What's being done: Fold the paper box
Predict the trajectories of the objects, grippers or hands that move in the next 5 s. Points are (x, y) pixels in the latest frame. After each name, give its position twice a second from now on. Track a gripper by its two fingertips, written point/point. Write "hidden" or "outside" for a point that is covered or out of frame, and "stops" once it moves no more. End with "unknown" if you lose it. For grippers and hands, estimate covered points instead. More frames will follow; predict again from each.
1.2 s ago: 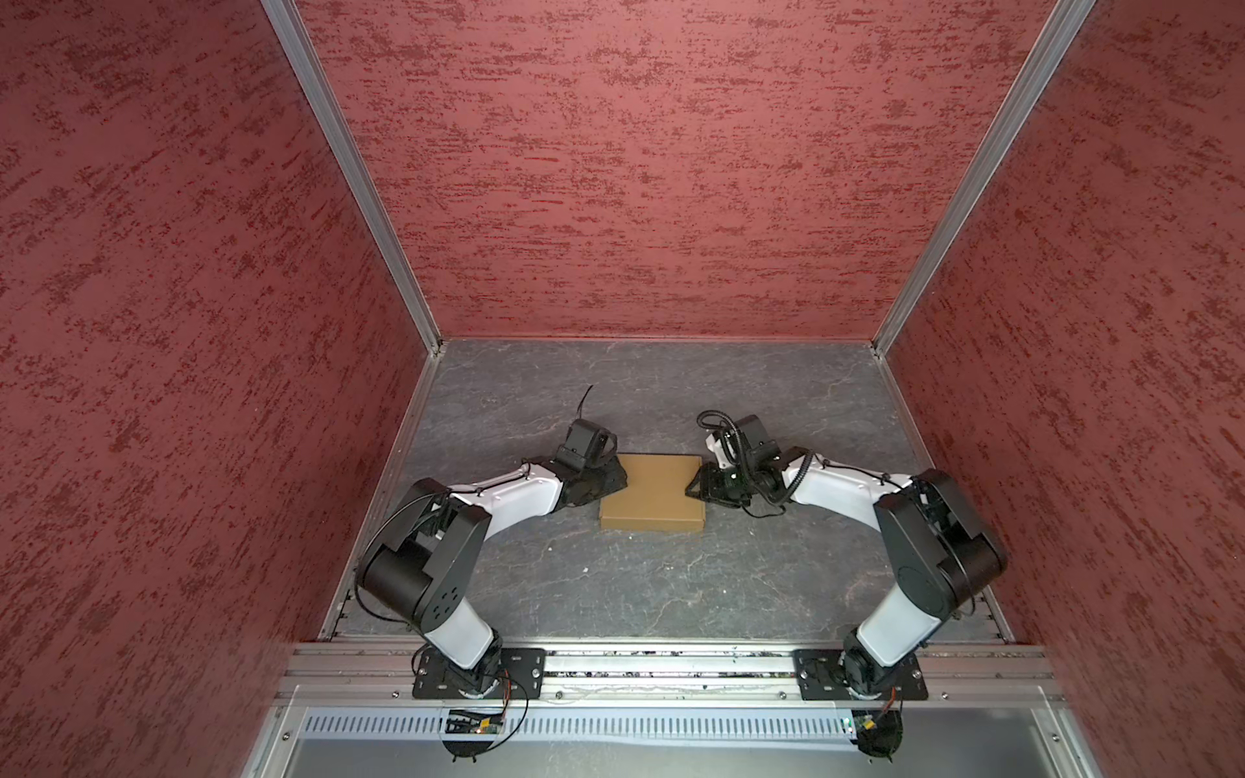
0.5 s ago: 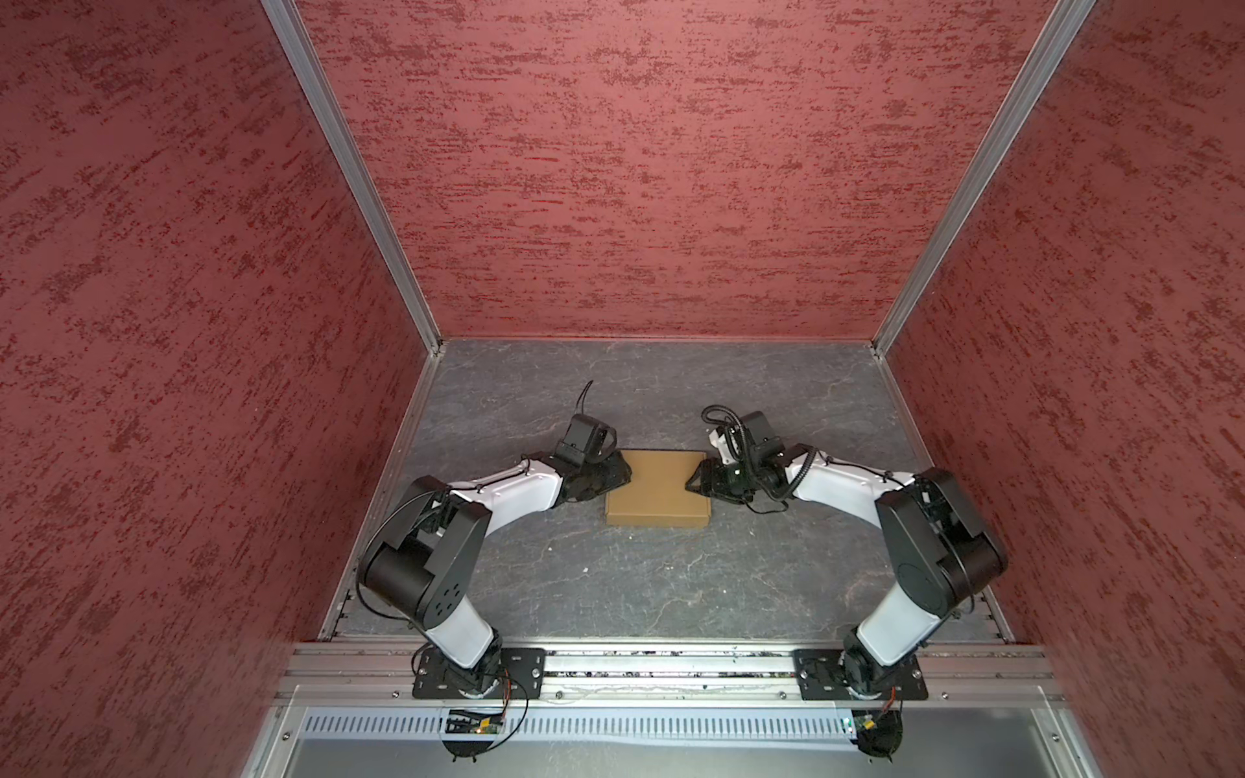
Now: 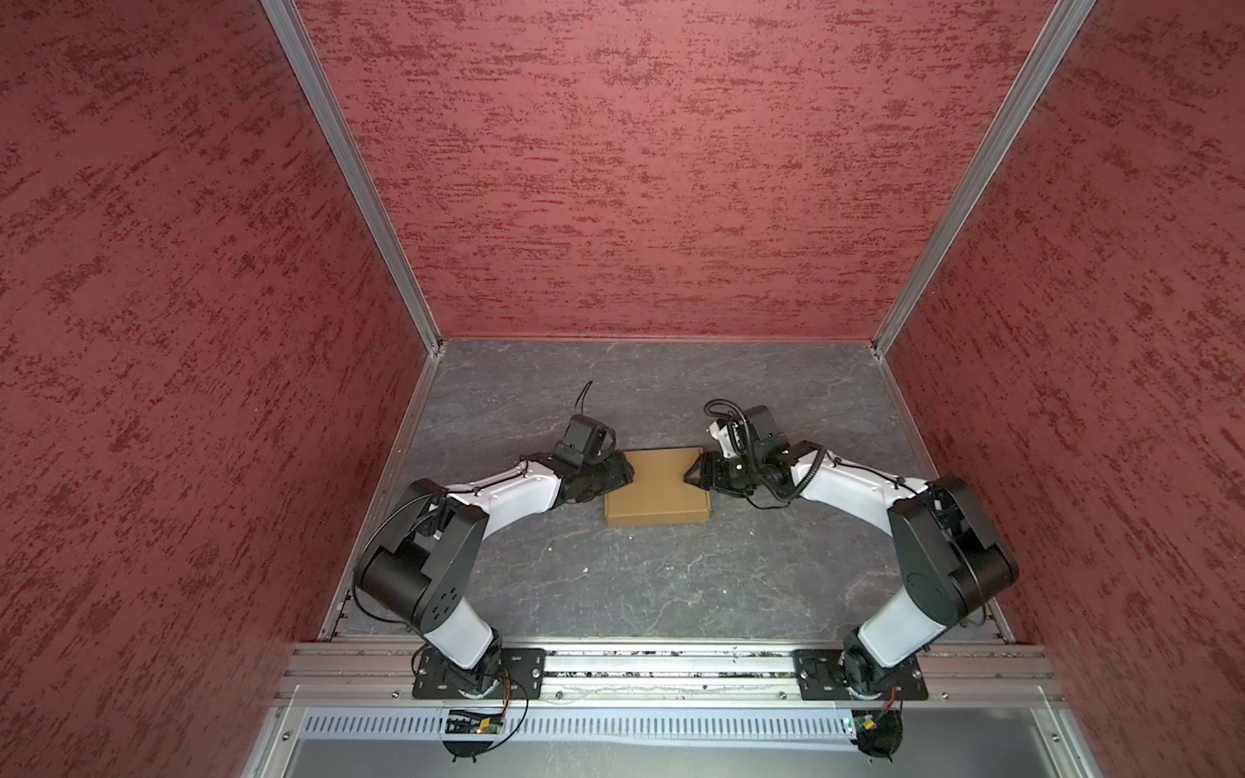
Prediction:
robot's left gripper: (606, 482)/(632, 470) (601, 480)/(630, 468) (585, 464)/(618, 450) (525, 450)/(567, 434) (482, 445)/(526, 429) (469, 436)/(515, 426) (474, 432)/(520, 425) (475, 419)/(522, 415) (480, 427)/(526, 424) (491, 436)/(535, 435) (493, 434)/(537, 433)
robot's right gripper: (685, 479)/(706, 484) (688, 475)/(710, 480) (705, 456)/(730, 462) (744, 446)/(784, 456) (813, 448)/(862, 467) (830, 447)/(882, 467) (834, 441)/(884, 460) (828, 434)/(877, 448) (819, 430)/(867, 440) stops

